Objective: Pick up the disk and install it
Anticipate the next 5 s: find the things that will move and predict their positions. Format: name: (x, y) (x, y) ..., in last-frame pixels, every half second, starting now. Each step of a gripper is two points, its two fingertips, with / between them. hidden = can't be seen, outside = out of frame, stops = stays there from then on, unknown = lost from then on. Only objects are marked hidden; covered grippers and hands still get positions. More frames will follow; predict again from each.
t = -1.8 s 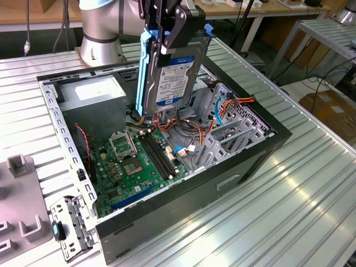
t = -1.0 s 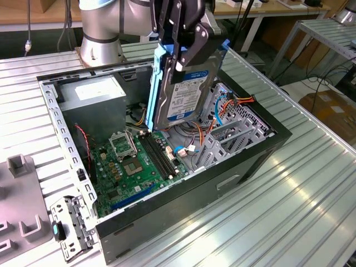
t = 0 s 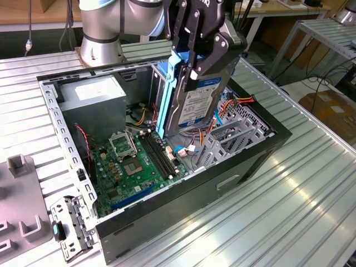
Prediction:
hard disk in blue caddy: (196, 97) (204, 95) (211, 94) (219, 94) (226, 94) (233, 93) (238, 92) (243, 91) (247, 90) stops
gripper: (180, 77)/(189, 89) (189, 75)/(199, 87) (198, 74)/(209, 85) (209, 72)/(219, 83) (217, 73)/(228, 84) (225, 75)/(236, 86) (230, 74)/(241, 85) (235, 73)/(246, 84) (241, 72)/(252, 82) stops

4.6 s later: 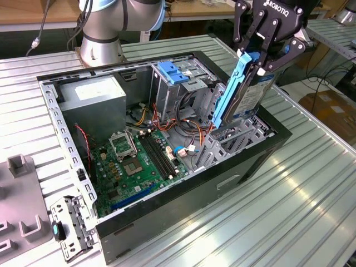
hard disk in blue caddy: (247, 90) (246, 92) (245, 95) (244, 98) (243, 101) (243, 102) (243, 103) stops
gripper: (241, 73)/(252, 82) (241, 73)/(252, 83) (239, 77)/(249, 87) (238, 81)/(248, 91) (238, 84)/(248, 93) (239, 85)/(249, 95) (238, 86)/(248, 96) (238, 88)/(248, 97) stops

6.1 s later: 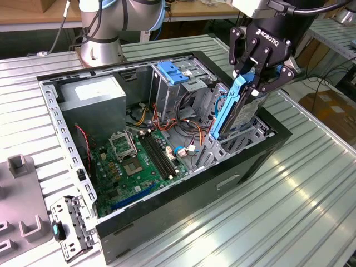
hard disk in blue caddy: (241, 107) (241, 109) (240, 111) (238, 114) (236, 117) (235, 120) (234, 122) (233, 125) (232, 127) (231, 129) (230, 130)
gripper: (236, 91)/(246, 100) (236, 92)/(246, 102) (235, 94)/(245, 104) (234, 97)/(243, 106) (231, 102)/(241, 111) (230, 105)/(239, 114) (229, 107)/(238, 116) (228, 109)/(237, 119) (227, 112)/(236, 122) (226, 115)/(235, 124) (225, 117)/(234, 126)

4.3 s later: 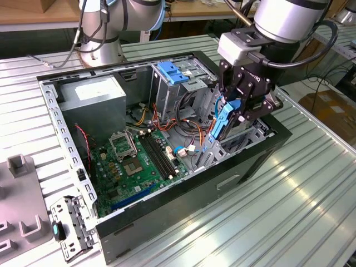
hard disk in blue caddy: (231, 129) (230, 130) (230, 131) (228, 134) (226, 139) (223, 145) stops
gripper: (226, 114)/(235, 124) (225, 117)/(234, 126) (225, 117)/(233, 127) (224, 120)/(232, 129) (223, 122)/(232, 131) (222, 120)/(233, 132) (224, 123)/(230, 130) (227, 126)/(228, 127) stops

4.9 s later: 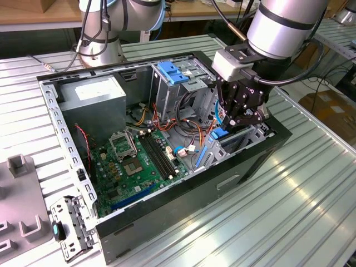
gripper: (227, 126)/(227, 127) (229, 126)/(229, 126) (239, 121)/(239, 122) (239, 121)/(239, 121) (240, 119)/(240, 120) (241, 119)/(241, 119) (244, 115)/(244, 116) (245, 114)/(245, 114) (245, 114)/(246, 114) (247, 110)/(248, 110) (250, 106)/(251, 106)

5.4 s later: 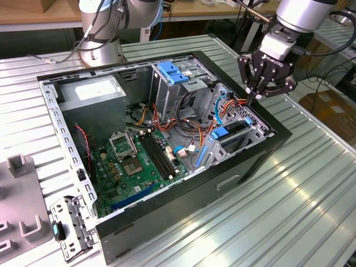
gripper: (249, 102)/(250, 102) (250, 99)/(250, 99) (252, 97)/(252, 97) (255, 96)/(255, 96) (253, 95)/(257, 97) stops

